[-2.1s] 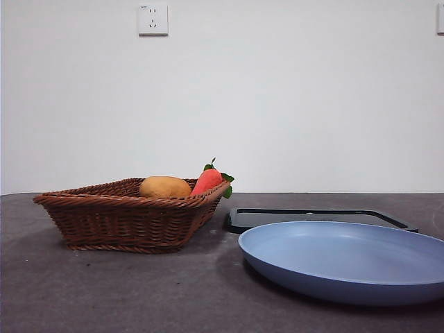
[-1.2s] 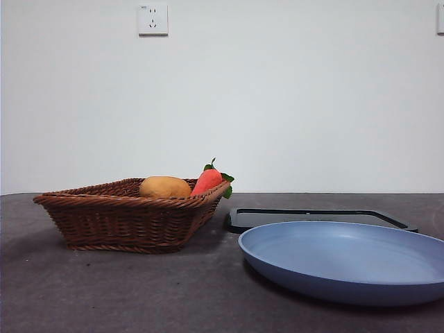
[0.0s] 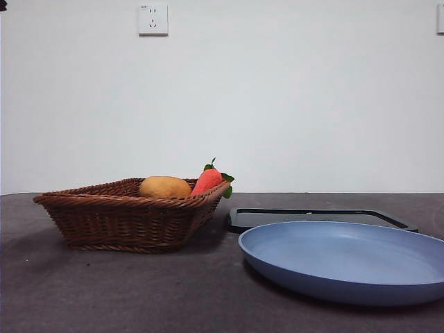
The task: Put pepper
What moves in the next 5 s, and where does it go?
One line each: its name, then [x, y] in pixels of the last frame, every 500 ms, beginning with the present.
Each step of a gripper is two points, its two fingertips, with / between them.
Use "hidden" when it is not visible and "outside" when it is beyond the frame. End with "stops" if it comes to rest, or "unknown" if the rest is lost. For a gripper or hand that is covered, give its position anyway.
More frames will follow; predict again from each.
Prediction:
blue plate: [352, 263] [352, 263] [352, 263] [352, 247] [353, 166] [357, 48] [357, 29] [358, 33] [358, 35] [348, 58] [299, 139]
green pepper: hidden hidden hidden hidden hidden hidden hidden hidden hidden [159, 141] [188, 76]
left gripper: outside outside outside outside outside [105, 144]/[148, 130] [118, 199]/[160, 190] [122, 212]/[150, 208] [134, 207]/[153, 205] [143, 140]/[165, 143] [167, 75]/[194, 79]
right gripper: outside [428, 187]/[443, 188] [413, 232]/[441, 236] [422, 239]/[431, 241] [424, 176]/[433, 178] outside outside outside outside [429, 47]/[433, 50] [369, 135]/[377, 137]

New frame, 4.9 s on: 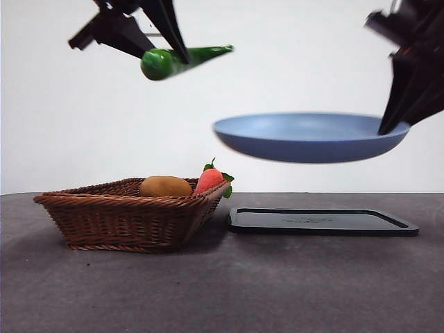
blue plate: [312, 137] [251, 145] [254, 145] [289, 137] [310, 185] [320, 206] [321, 211] stops
green pepper: [180, 61] [217, 133] [225, 135] [266, 127] [297, 178] [310, 201] [312, 205] stops
left gripper: [160, 58]/[187, 62] [195, 137]/[219, 143] [193, 133]/[229, 137] [179, 42]/[209, 26] outside outside outside outside outside outside outside
right gripper: [380, 135]/[388, 136] [327, 137]/[334, 139] [330, 137]/[338, 139] [357, 135]/[364, 140] [369, 184]/[374, 190] [376, 205]/[381, 211] [369, 200]/[392, 210] [375, 48]/[399, 62] outside outside outside

